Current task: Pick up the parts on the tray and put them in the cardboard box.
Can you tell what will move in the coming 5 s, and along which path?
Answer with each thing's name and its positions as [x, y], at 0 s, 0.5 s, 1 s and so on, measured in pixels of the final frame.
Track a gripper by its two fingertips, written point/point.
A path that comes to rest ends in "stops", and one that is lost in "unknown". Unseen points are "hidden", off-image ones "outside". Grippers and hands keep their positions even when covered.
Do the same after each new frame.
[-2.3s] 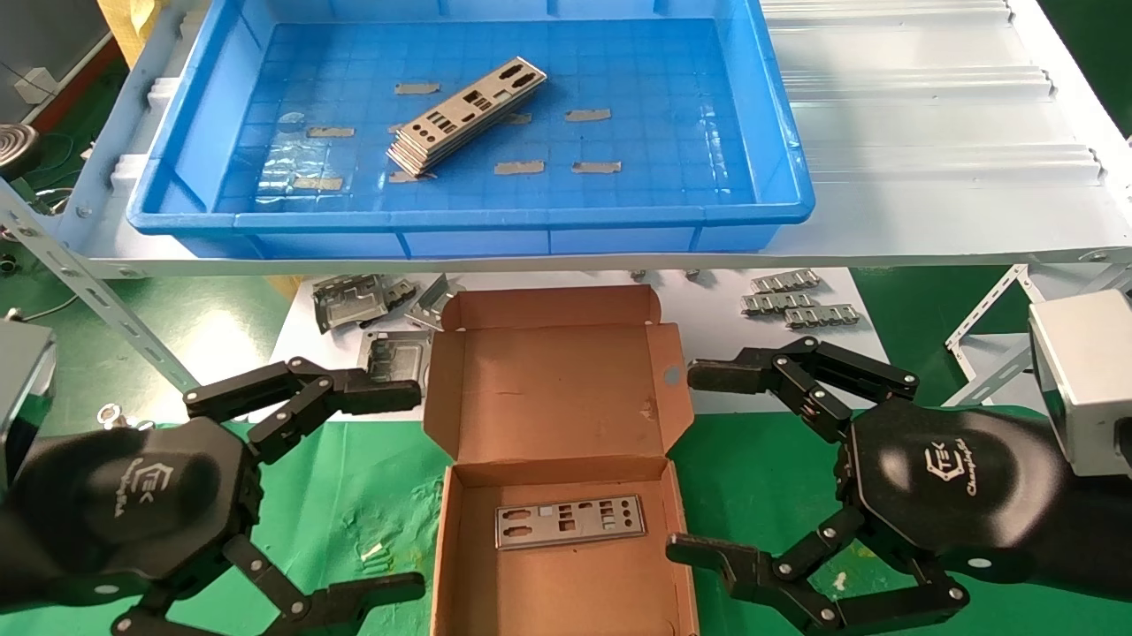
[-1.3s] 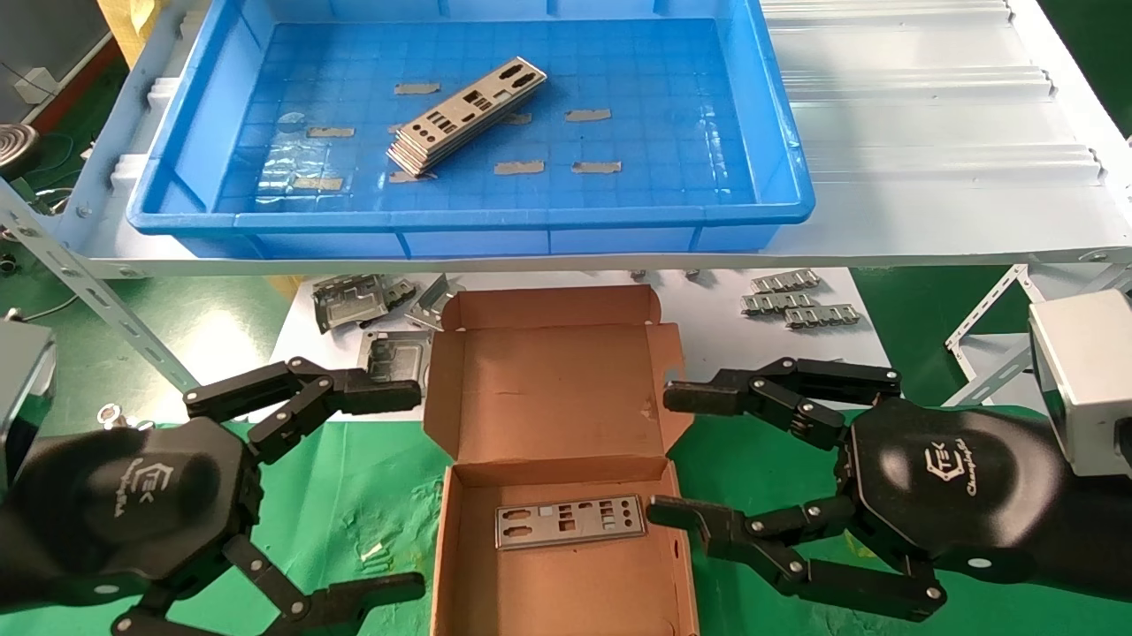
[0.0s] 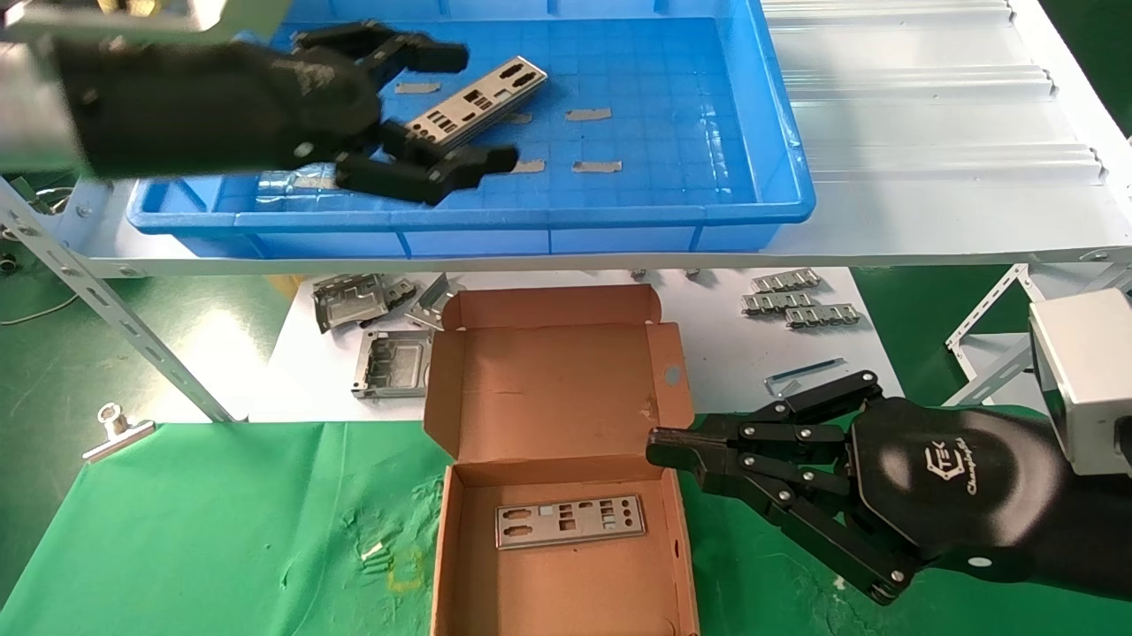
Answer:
metal I/O shield plate: [469, 111] [469, 111] [469, 111] [469, 111] [475, 117] [485, 127] stops
metal I/O shield plate: [470, 106] [470, 106] [470, 106] [470, 106] [477, 112] [488, 122] [501, 133] [527, 168] stops
robot's left gripper: [501, 147]/[462, 63] [518, 81]/[468, 18] [507, 87]/[453, 39] [508, 105]/[455, 59] [511, 105]/[468, 66] [504, 89]/[482, 68] [490, 69]/[483, 63] [501, 76]/[497, 73] [513, 92]/[499, 76] [525, 113]/[491, 75] [527, 124]/[485, 80]

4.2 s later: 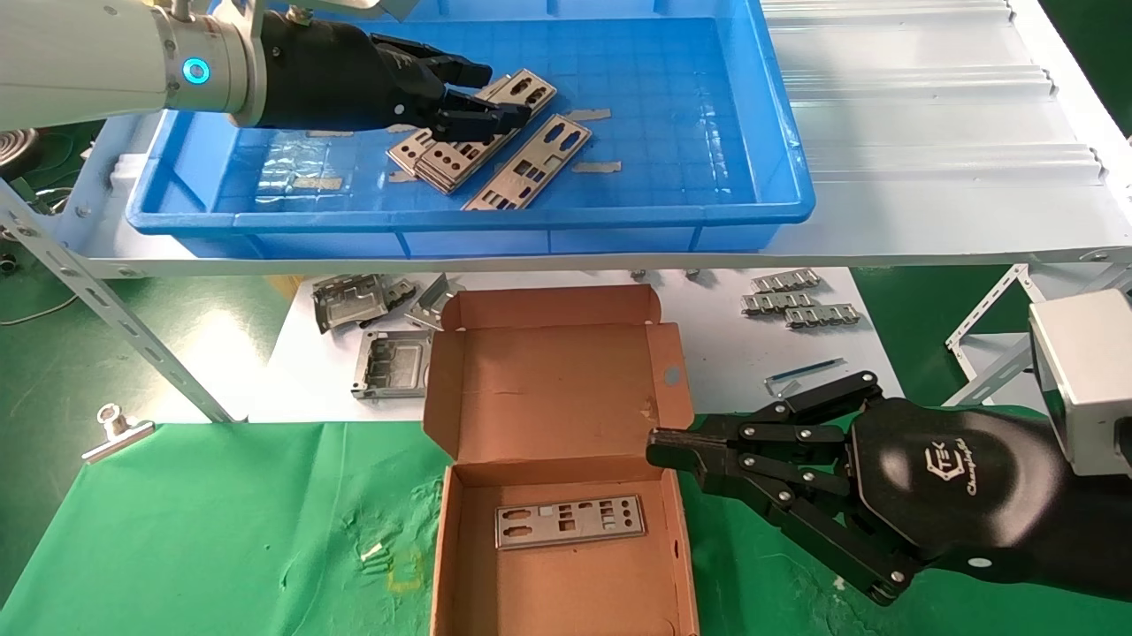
metal I/O shield plate: [485, 129] [485, 129] [485, 129] [475, 104] [464, 73] [483, 103] [518, 207] [532, 376] [557, 484] [577, 507] [575, 519]
robot's left gripper: [518, 99]/[496, 74] [527, 121]/[487, 77] [524, 123]/[485, 82] [509, 106]/[483, 81] [490, 62]/[469, 43] [514, 66]/[496, 43] [531, 194]/[522, 164] [544, 384]/[542, 350] [583, 485]/[580, 453] [593, 513]/[592, 482] [591, 530]/[589, 495]
robot's right gripper: [646, 453]/[647, 444] [646, 453]/[647, 444] [646, 453]/[647, 444] [646, 453]/[647, 444] [646, 453]/[647, 444] [646, 453]/[647, 444] [646, 453]/[647, 444] [646, 453]/[647, 444] [646, 454]/[647, 444] [647, 470]/[651, 429] [656, 511]/[665, 398]

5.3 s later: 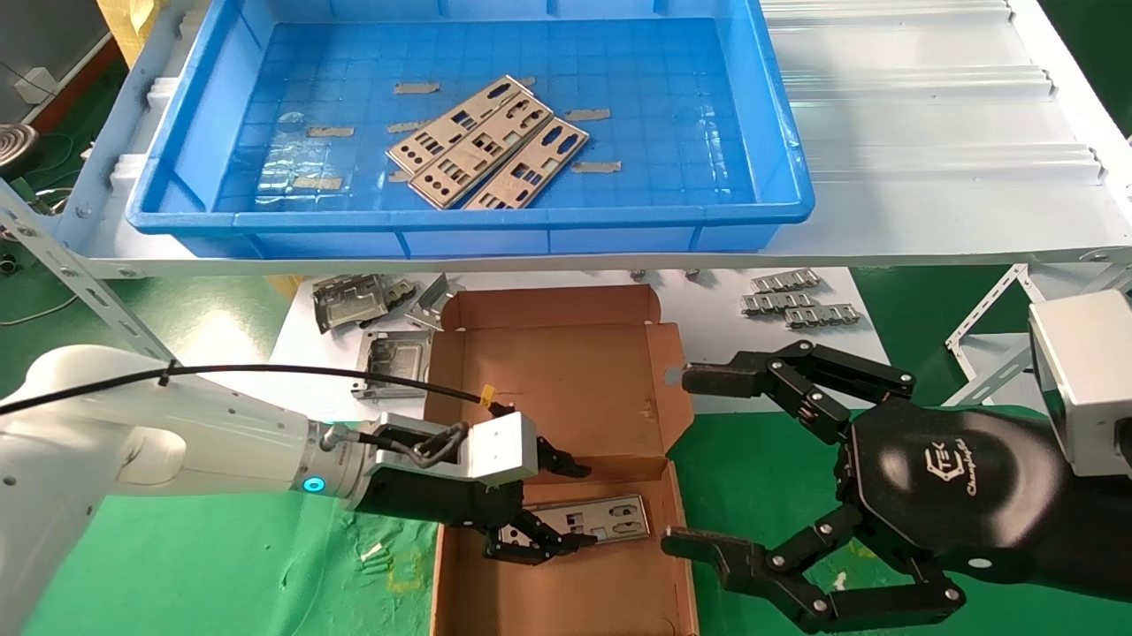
robot's left gripper: [595, 533]/[592, 486] [596, 527]/[589, 451] [587, 520]/[576, 431] [552, 482]/[536, 392] [498, 462]/[481, 365] [441, 487]/[430, 367] [398, 565]/[399, 406] stops

